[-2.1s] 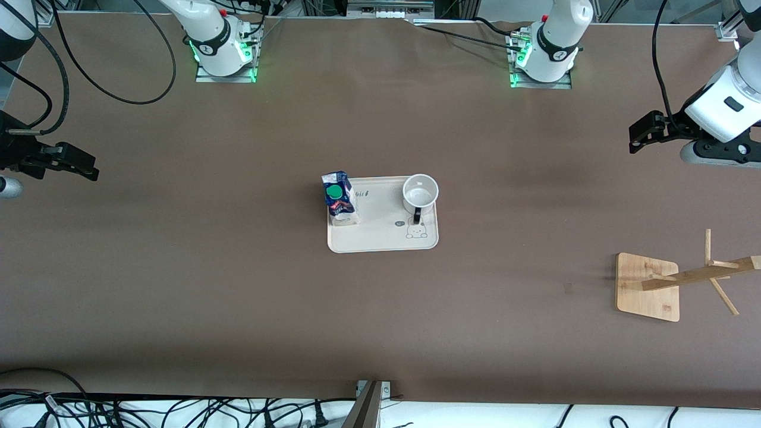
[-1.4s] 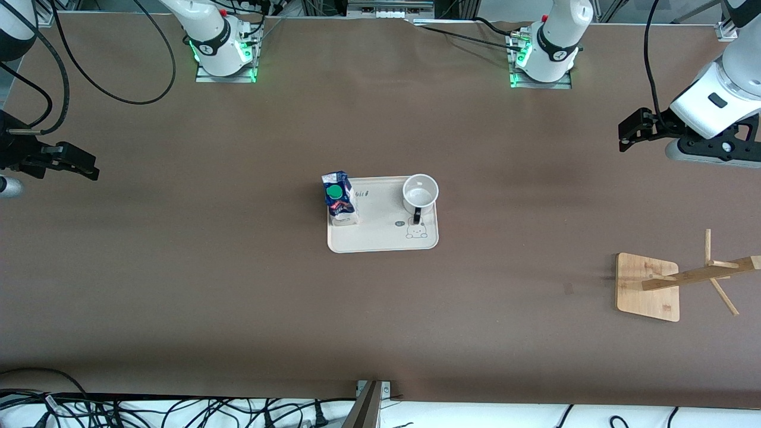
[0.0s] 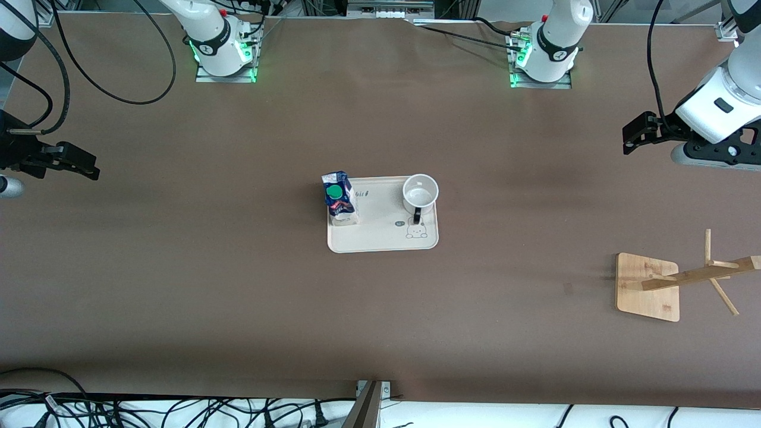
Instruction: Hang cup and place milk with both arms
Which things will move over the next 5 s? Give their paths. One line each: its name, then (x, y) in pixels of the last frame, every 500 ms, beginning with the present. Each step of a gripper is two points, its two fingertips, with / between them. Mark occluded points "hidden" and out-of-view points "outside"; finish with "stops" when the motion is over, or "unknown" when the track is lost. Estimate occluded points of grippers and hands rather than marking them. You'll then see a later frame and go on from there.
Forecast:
robot's left gripper: (627, 150)/(676, 155) (622, 149)/(672, 154) (622, 152)/(671, 157) (612, 159)/(659, 164) (556, 161)/(598, 169) (490, 182)/(531, 189) (436, 197)/(474, 202) (403, 192)/(438, 196) (389, 191)/(421, 194) (387, 195)/(419, 198) (389, 198)/(410, 200)

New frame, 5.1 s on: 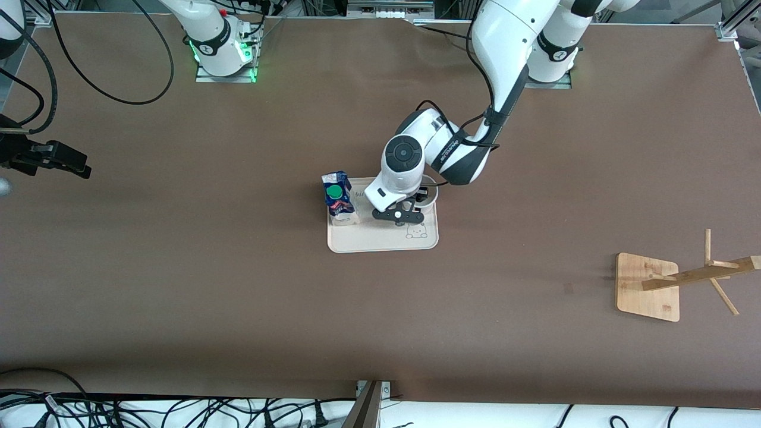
white smiley mug: (420, 194) (434, 199) (465, 205) (551, 216) (625, 219) (671, 218) (685, 227) (697, 233) (715, 254) (713, 286) (699, 276)
robot's left gripper: (390, 198)/(409, 200) (404, 199)/(405, 199) (441, 211)/(443, 211) (539, 226)/(541, 225) (620, 223)/(622, 223) (658, 222)/(659, 222) (667, 235)/(668, 234) (678, 239)/(680, 239) (686, 234)/(691, 233) (648, 221)/(679, 217) (629, 208)/(676, 208)
robot's right gripper: (37, 171)/(87, 174) (36, 171)/(86, 174) (40, 173)/(89, 176) (55, 180)/(103, 182) (88, 190)/(134, 188) (147, 195)/(190, 188) (211, 196)/(249, 184) (235, 209)/(273, 203) (285, 196)/(322, 185) (298, 193)/(333, 181) (308, 193)/(343, 181)

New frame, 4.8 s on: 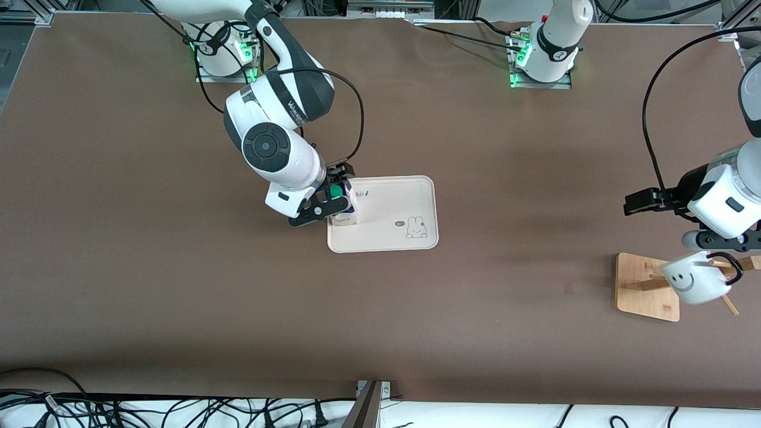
white smiley mug: (699, 278) (699, 271) stops
blue and white milk carton: (340, 197) (340, 197) (340, 197) (340, 197) (340, 197) (332, 195) (294, 189) (182, 200) (160, 206) (167, 211) (174, 216)
robot's left gripper: (628, 210)/(673, 210) (629, 207)/(675, 207) (633, 184)/(679, 183) (617, 166)/(664, 168) (618, 163)/(665, 165) stops
robot's right gripper: (308, 193)/(343, 181) (309, 195)/(343, 183) (317, 193)/(350, 182) (318, 196)/(350, 186) (322, 196)/(346, 189) (325, 194)/(343, 189) (277, 176)/(297, 171) (152, 190)/(173, 190) (139, 200)/(157, 200) (162, 209)/(179, 209) (160, 220)/(183, 220)

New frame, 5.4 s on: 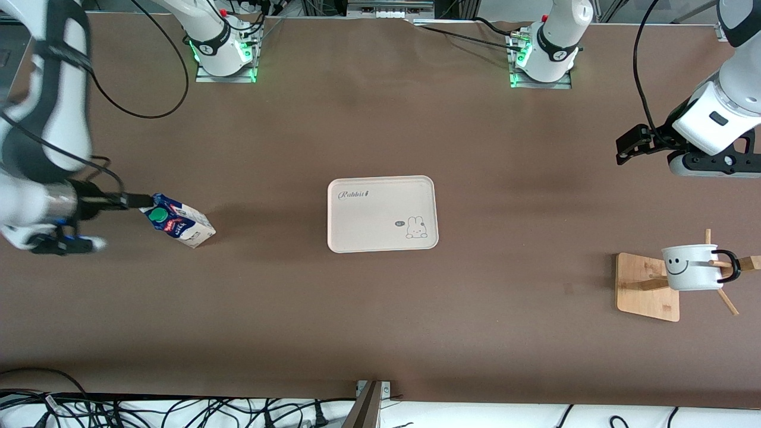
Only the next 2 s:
robot's right gripper: (117, 203)/(153, 203) (61, 189)/(106, 186) (28, 185)/(80, 181) (28, 177)/(82, 171) (43, 176)/(93, 173)

